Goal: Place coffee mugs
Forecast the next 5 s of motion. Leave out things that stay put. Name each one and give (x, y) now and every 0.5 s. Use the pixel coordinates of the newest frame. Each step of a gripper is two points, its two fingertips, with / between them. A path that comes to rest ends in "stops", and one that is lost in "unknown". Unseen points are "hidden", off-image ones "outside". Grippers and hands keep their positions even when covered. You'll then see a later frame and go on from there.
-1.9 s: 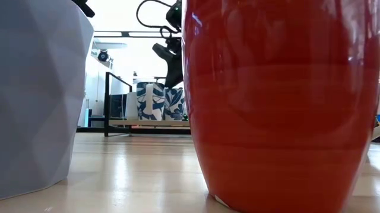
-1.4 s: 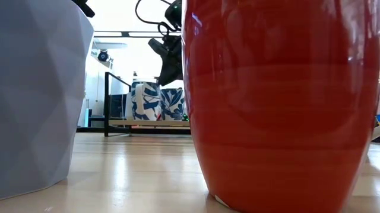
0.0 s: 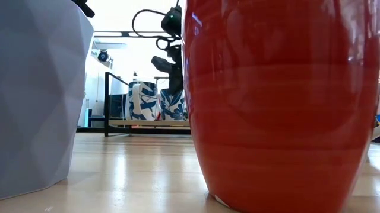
white mug with blue leaves: (143, 101) (143, 101) (141, 101) (138, 101) (135, 101) (133, 101) stops
left gripper: (94, 14)/(89, 17) (94, 14)/(89, 17) (94, 14)/(89, 17) (94, 14)/(89, 17) (94, 14)/(89, 17) (94, 14)/(89, 17) (94, 15)/(88, 17) (93, 16)/(85, 18) (96, 15)/(84, 18) (104, 11)/(88, 17) outside
right gripper: (169, 95)/(173, 95) (161, 92)/(165, 93) (157, 90)/(161, 92) (153, 88)/(158, 90) (149, 88)/(154, 90) (146, 89)/(150, 92) (144, 88)/(149, 90) outside outside outside outside

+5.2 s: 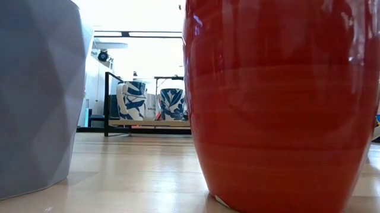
grey faceted mug: (27, 95) (27, 95) (27, 95) (27, 95) (27, 95) (39, 88) (53, 60) (72, 32) (108, 27) (130, 33) (153, 35)
left gripper: outside outside outside (126, 18)/(70, 12) (129, 25)/(77, 23) (135, 30)/(87, 26) outside outside outside (137, 10)/(126, 9) (152, 19)/(144, 18)

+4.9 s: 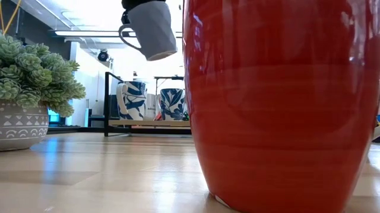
grey faceted mug: (151, 31) (161, 51) (170, 70) (169, 78) (168, 85) (168, 89) (168, 99) (169, 101) (168, 102) stops
left gripper: (150, 14)/(141, 13) (161, 39)/(155, 38) (170, 60)/(165, 59) (167, 68)/(161, 68) (165, 75)/(159, 74) (166, 79)/(160, 79) (166, 88)/(160, 87) (166, 91)/(160, 90) (166, 91)/(159, 90) (166, 92)/(156, 91) (166, 85)/(156, 85)

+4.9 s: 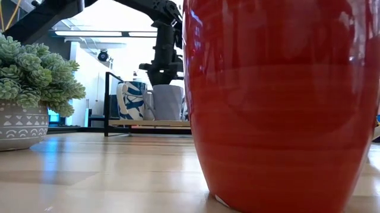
left gripper: (165, 91)/(154, 90) (172, 64)/(164, 65) (171, 20)/(167, 20) (143, 29)/(122, 31) (144, 29)/(117, 36) (151, 26)/(122, 39) (150, 31)/(120, 42) (150, 34)/(120, 44) (147, 32)/(118, 43) stops
right gripper: outside outside outside outside outside outside (190, 90)/(195, 92) (180, 91)/(184, 93) (178, 90)/(182, 92) (185, 92)/(189, 93) (192, 95)/(196, 97)

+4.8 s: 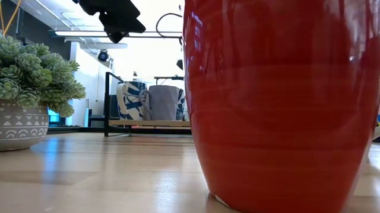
left gripper: (145, 30)/(116, 43) (145, 30)/(116, 43) (145, 30)/(116, 43) (145, 30)/(116, 43) (145, 30)/(115, 43) (145, 31)/(115, 44) (145, 31)/(115, 43) (148, 28)/(117, 42) (150, 25)/(118, 41) (154, 22)/(121, 39) (159, 19)/(125, 36)

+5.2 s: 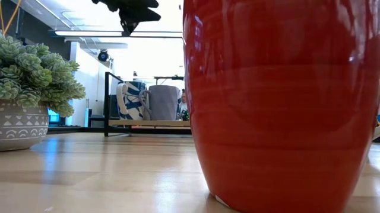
left gripper: (160, 18)/(127, 36) (160, 9)/(130, 27) (163, 3)/(134, 15) (166, 0)/(140, 1) (162, 0)/(134, 2) (161, 0)/(131, 4) (160, 0)/(130, 4) stops

